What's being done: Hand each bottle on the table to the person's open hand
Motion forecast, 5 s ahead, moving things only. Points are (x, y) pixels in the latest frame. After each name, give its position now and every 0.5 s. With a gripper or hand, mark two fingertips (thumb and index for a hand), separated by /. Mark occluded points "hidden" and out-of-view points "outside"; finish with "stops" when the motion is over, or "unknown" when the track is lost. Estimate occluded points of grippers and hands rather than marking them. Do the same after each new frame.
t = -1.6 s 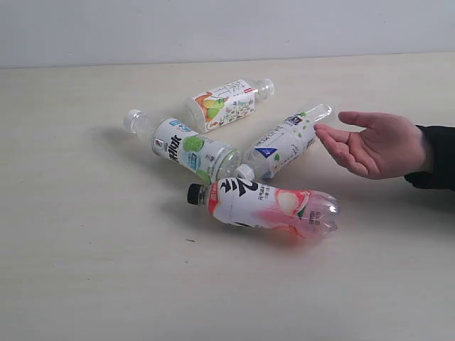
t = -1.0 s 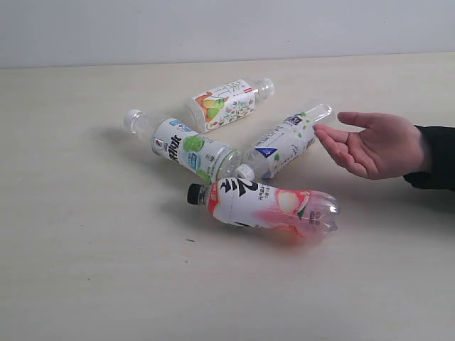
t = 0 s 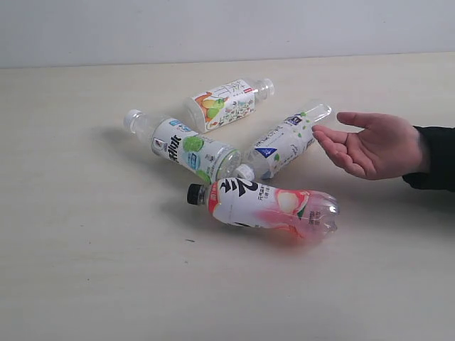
pink peach-label bottle with black cap: (266, 207) (266, 207) (266, 207) (266, 207) (266, 207) (266, 207) (266, 207) (266, 207) (266, 208) (268, 209) (285, 198)
robot's left gripper: outside outside outside (108, 129)/(108, 129) (180, 135)/(180, 136) (221, 141)/(225, 146) (279, 162)/(281, 215) (282, 176)/(279, 238) (278, 188)/(274, 247) (278, 198)/(274, 233) (282, 200)/(281, 237)

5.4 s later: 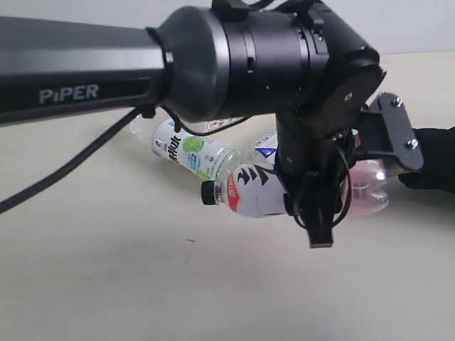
pink peach-label bottle with black cap: (299, 189) (343, 122) (377, 75) (381, 95) (385, 116) (384, 131) (375, 137) (363, 146) (365, 143) (365, 143) (368, 141)
person's hand: (335, 119)/(309, 130) (335, 121)/(309, 131) (336, 121)/(309, 132) (336, 123)/(309, 136) (337, 126)/(310, 140) (338, 127)/(310, 141) (339, 128)/(312, 139) (339, 129)/(310, 142) (339, 129)/(309, 145) (339, 129)/(309, 145) (340, 126)/(310, 140)
robot's left gripper: (307, 173)/(313, 214) (335, 104)/(367, 138) (375, 41)/(430, 53) (388, 18)/outside (391, 105)/(436, 86) (363, 123)/(403, 107) (362, 128)/(401, 112) (351, 138)/(388, 122) (343, 140)/(393, 119) stops

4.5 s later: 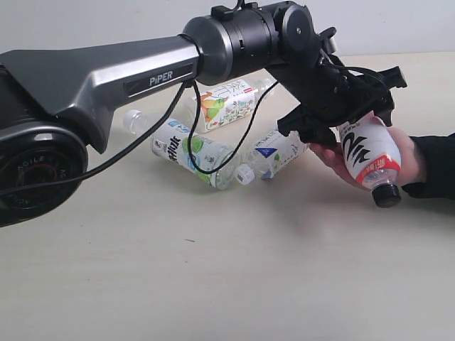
pink peach-label bottle with black cap: (365, 143) (368, 141) (370, 138) (372, 136) (442, 110) hidden hidden hidden hidden hidden hidden
person's hand: (339, 129)/(309, 145) (340, 126)/(310, 140) (341, 122)/(311, 135) (342, 119)/(313, 130) (402, 90)/(384, 99) outside outside outside outside (348, 126)/(313, 147) (349, 124)/(313, 147)
robot's left gripper: (342, 139)/(395, 120) (341, 138)/(394, 121) (339, 128)/(395, 112) (322, 102)/(384, 93) (286, 49)/(352, 55) (233, 83)/(288, 106) (186, 93)/(234, 130) (164, 85)/(210, 117) (164, 85)/(209, 117) (172, 91)/(199, 110) (186, 99)/(187, 99)

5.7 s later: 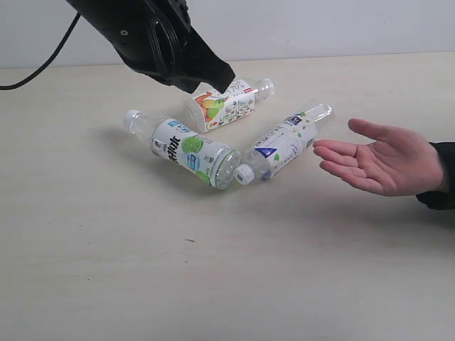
person's hand: (349, 124)/(314, 143) (349, 124)/(315, 143) (349, 125)/(314, 146) (349, 125)/(315, 147) (349, 126)/(315, 148) (350, 126)/(316, 148) (349, 126)/(316, 150) (349, 128)/(315, 152) stops
robot's left gripper: (199, 82)/(199, 83) (178, 62)/(178, 62) (160, 64)/(161, 64) (174, 109)/(174, 110) (173, 134)/(173, 135) (194, 116)/(193, 118) (210, 100)/(182, 139) (208, 109)/(181, 148) (210, 128)/(184, 165) (210, 138)/(185, 174) (211, 137)/(186, 173)

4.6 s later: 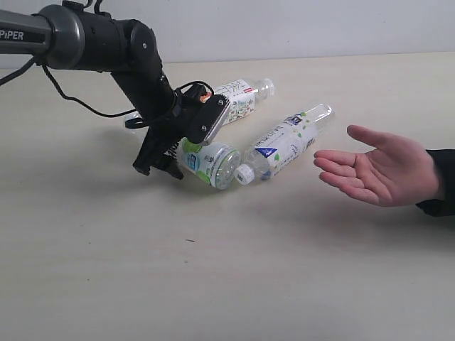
clear lime-label bottle with white cap: (185, 148) (185, 148) (184, 149) (168, 152) (156, 140) (146, 124) (181, 119) (252, 115) (307, 102) (363, 103) (395, 141)
robot's left gripper: (210, 138)/(186, 174) (211, 137)/(186, 173) (209, 141)/(191, 169) (203, 142)/(185, 170) (179, 120)/(163, 150) (179, 112)/(168, 146) (206, 102)/(217, 138) (251, 96)/(295, 104) (310, 64)/(364, 47) (344, 73)/(407, 66) (380, 137)/(435, 121)

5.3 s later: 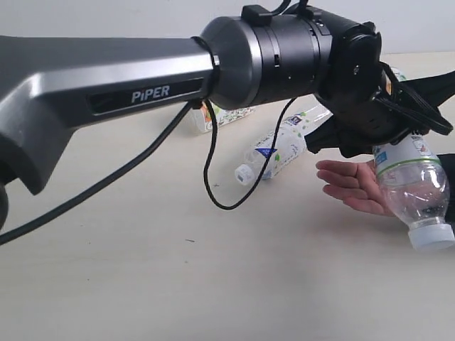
clear lime-label bottle with white cap: (402, 156) (386, 169) (386, 170) (385, 170) (386, 170) (389, 167) (395, 160) (421, 134) (446, 108) hidden hidden
person's hand: (350, 139)/(316, 165) (350, 142)/(316, 167) (350, 143)/(316, 168) (350, 143)/(316, 168) (350, 143)/(316, 168) (351, 142)/(317, 166) (361, 139)/(326, 158) (402, 131)/(362, 137) (444, 122)/(399, 116) outside outside
robot's left gripper: (380, 146)/(431, 128) (364, 163)/(411, 147) (363, 161)/(411, 147) (364, 160)/(412, 147) (356, 162)/(421, 146) (354, 153)/(418, 140) (344, 148)/(410, 140) (355, 103)/(414, 104) (323, 94)/(324, 95) (290, 94)/(290, 94) (161, 89)/(162, 89)

